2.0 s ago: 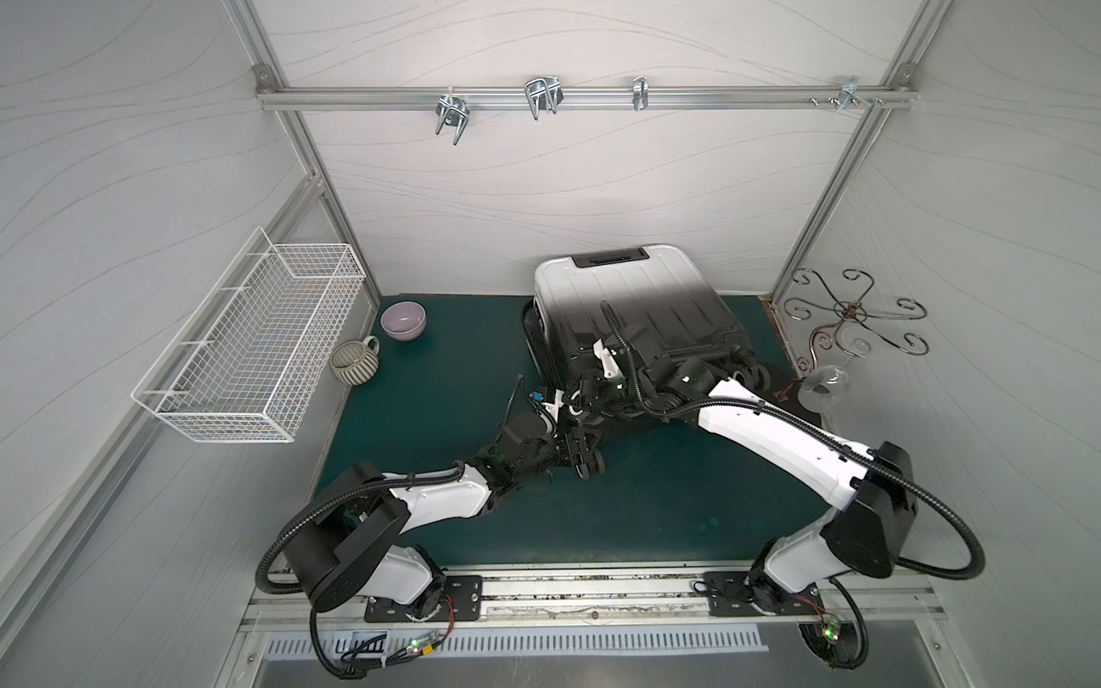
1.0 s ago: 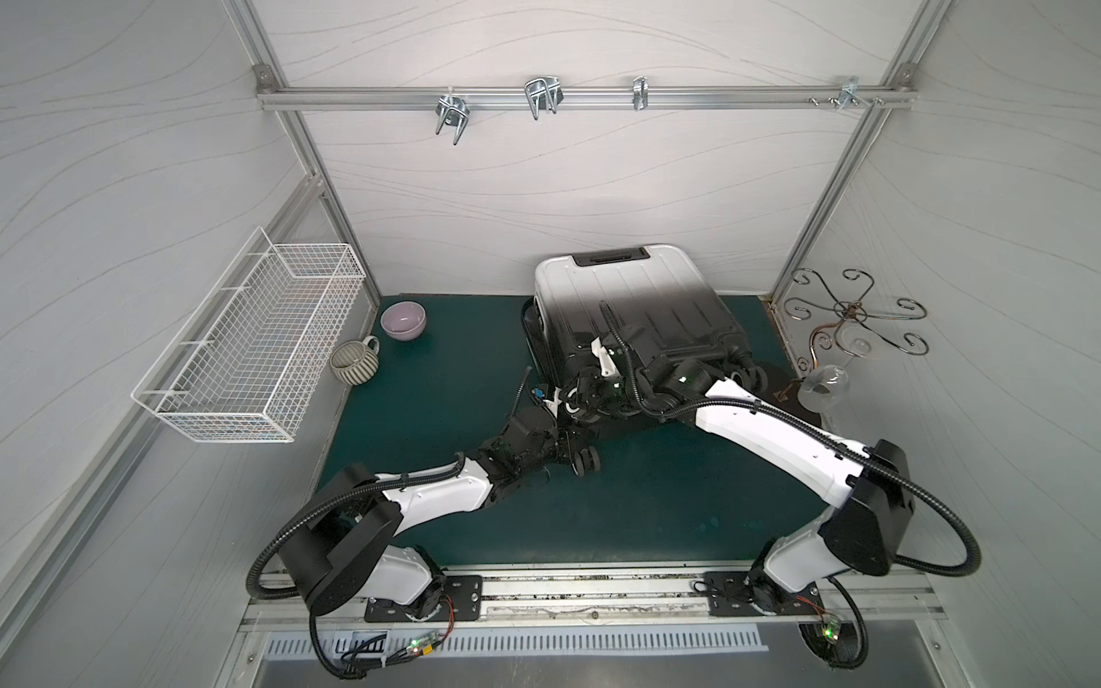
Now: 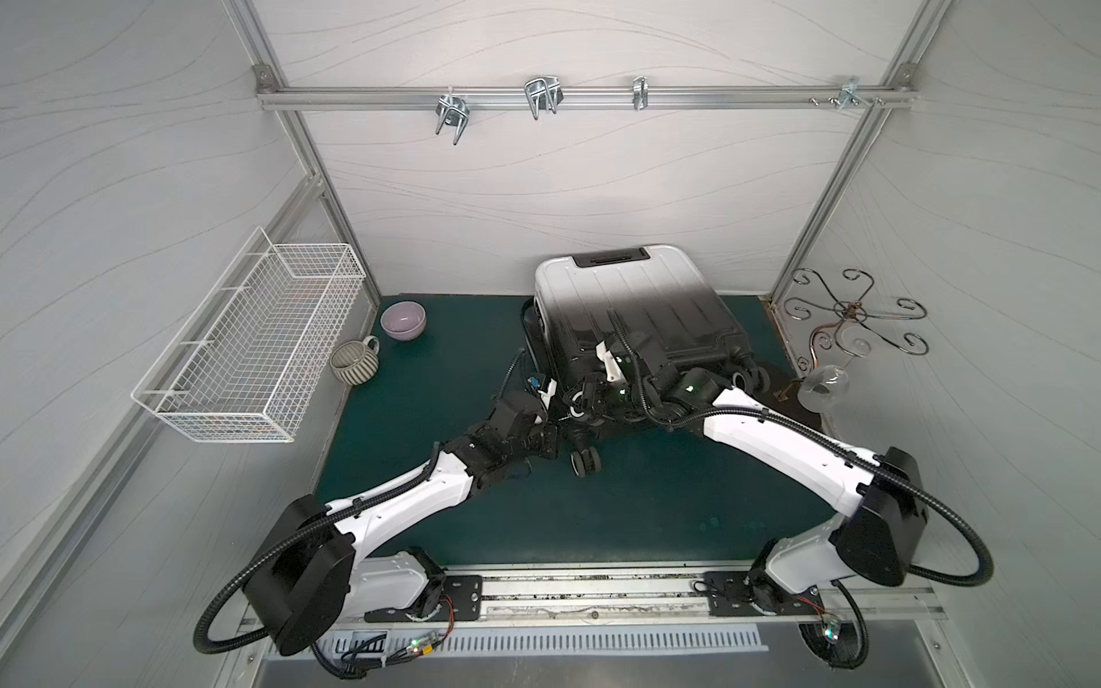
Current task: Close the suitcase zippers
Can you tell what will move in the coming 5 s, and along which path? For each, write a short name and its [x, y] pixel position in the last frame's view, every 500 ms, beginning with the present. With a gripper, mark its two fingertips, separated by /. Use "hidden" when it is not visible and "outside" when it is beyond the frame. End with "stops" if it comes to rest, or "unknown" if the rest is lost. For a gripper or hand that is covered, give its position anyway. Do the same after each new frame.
black and white suitcase: [635, 342] [639, 345] [648, 346] [655, 345] [660, 342] [655, 346] [651, 347] [649, 346] [657, 349] [625, 354] [585, 332]
left gripper: [573, 430]/[576, 435] [569, 420]/[571, 425] [573, 410]/[575, 415] [573, 400]/[575, 404] [573, 386]/[575, 390] [572, 403]/[573, 406] [583, 414]/[584, 417] [571, 401]/[573, 405] [551, 375]/[552, 380] [496, 384]/[496, 387] [501, 389]/[502, 394]
right gripper: [568, 394]/[575, 418] [584, 399]/[591, 423] [600, 405]/[607, 429] [599, 411]/[606, 435] [599, 409]/[606, 434] [627, 415]/[633, 438] [656, 410]/[662, 433] [640, 419]/[645, 442] [640, 425]/[647, 447] [655, 423]/[664, 445] [674, 361]/[678, 384]

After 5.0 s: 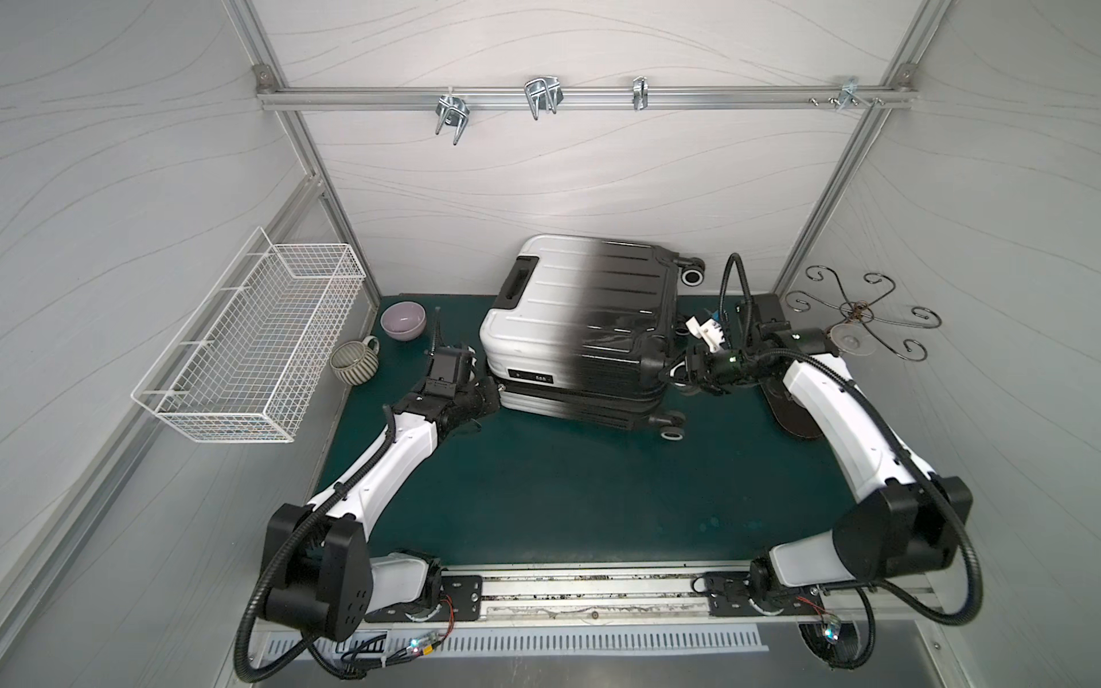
left gripper: [501, 389]/[502, 394] [576, 439]/[564, 454] [501, 359]/[499, 373] [475, 349]/[475, 361] [480, 345]/[481, 357] [490, 340]/[491, 352] [501, 339]/[502, 351] [507, 346]/[506, 358] [514, 346]/[510, 359] [513, 349]/[511, 362] [513, 358]/[511, 369]
right gripper: [674, 361]/[678, 384] [738, 354]/[747, 368] [686, 375]/[688, 396] [650, 427]/[654, 447] [643, 433]/[647, 454] [633, 438]/[638, 458] [628, 440]/[633, 461] [593, 460]/[603, 478] [587, 452]/[596, 466] [579, 446]/[585, 455] [570, 456]/[576, 468]

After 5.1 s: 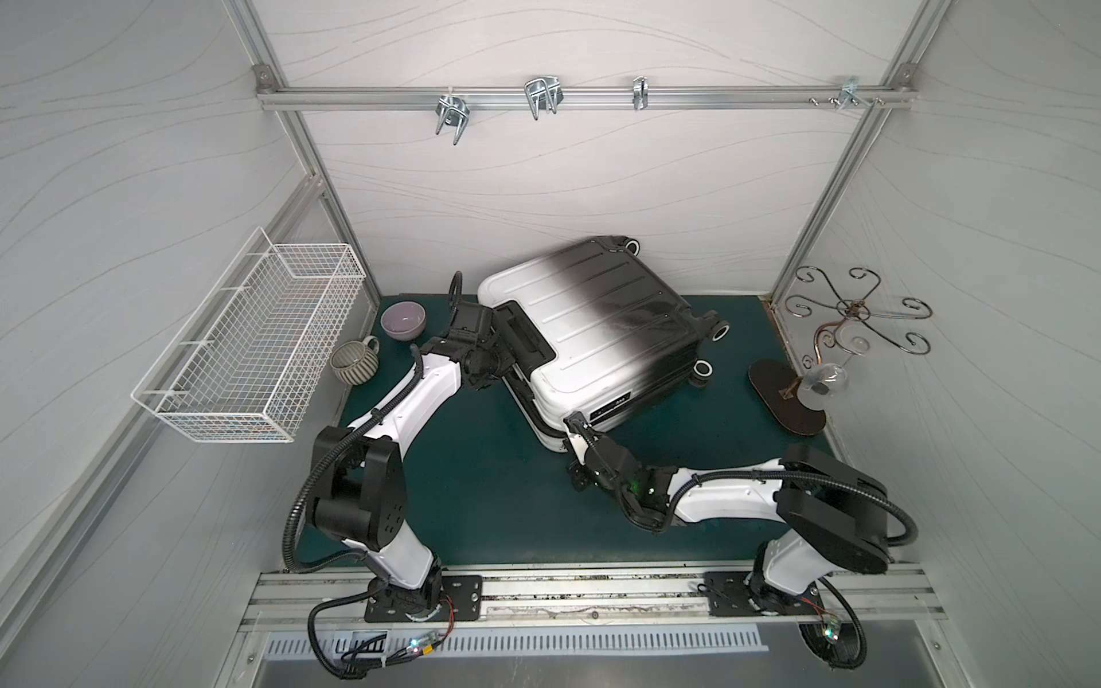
black and white suitcase: [590, 339] [591, 338] [588, 336] [592, 336] [616, 338] [627, 340] [634, 339] [644, 334] [656, 330] [657, 330] [639, 334]
left gripper: [513, 359]/[511, 370] [511, 359]/[509, 370] [514, 366]/[511, 376] [539, 383]/[535, 393] [586, 399]/[582, 409] [586, 391]/[582, 405] [586, 377]/[579, 394] [623, 398]/[612, 410] [639, 444]/[626, 452] [586, 357]/[584, 364] [550, 337]/[550, 344]
right gripper: [568, 458]/[575, 471] [558, 452]/[564, 463] [560, 443]/[565, 449] [587, 442]/[592, 446] [611, 434]/[617, 437] [604, 428]/[610, 430] [615, 431]/[620, 435] [639, 426]/[644, 429] [665, 415]/[670, 418] [660, 415]/[665, 418] [564, 406]/[569, 410]

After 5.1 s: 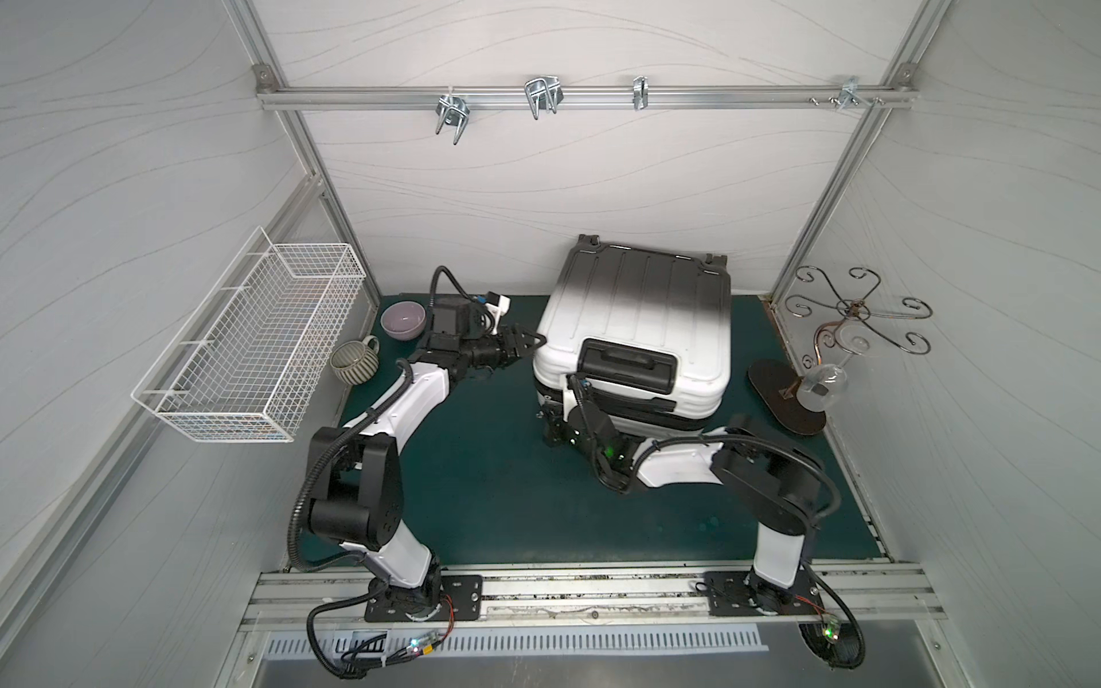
left gripper: [544, 337]/[544, 344] [518, 374]/[520, 391] [504, 399]/[508, 419] [522, 412]/[523, 431] [529, 411]/[528, 430] [518, 401]/[517, 420] [512, 395]/[510, 413] [529, 401]/[526, 416] [547, 407]/[542, 418] stops
right gripper: [540, 404]/[545, 408] [550, 391]/[572, 415] [557, 385]/[585, 419] [560, 383]/[590, 418] [563, 381]/[593, 415] [565, 378]/[596, 414] stops

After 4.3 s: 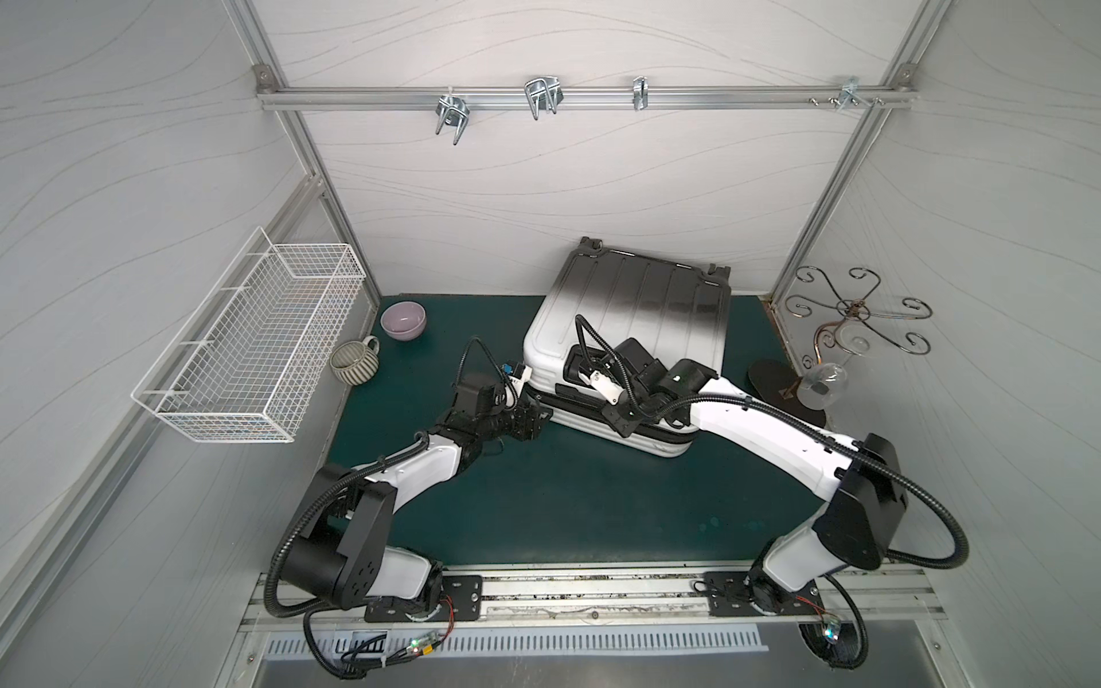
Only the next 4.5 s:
black and white suitcase: [628, 346] [629, 345] [630, 344] [631, 344] [632, 344] [639, 342] [661, 329] [676, 323] stops
left gripper: [552, 409]/[547, 418] [549, 404]/[544, 412] [545, 399]/[542, 406] [534, 395]/[533, 402] [519, 384]/[520, 394] [494, 368]/[498, 387] [470, 394]/[479, 413] [442, 412]/[452, 426] [455, 400]/[463, 417] [459, 396]/[466, 413]
right gripper: [573, 378]/[604, 415] [573, 378]/[603, 414] [573, 377]/[602, 413] [573, 377]/[602, 413] [575, 378]/[604, 414] [600, 387]/[624, 419] [666, 400]/[674, 423] [689, 377]/[692, 407] [695, 370]/[696, 403] [700, 365]/[700, 399]

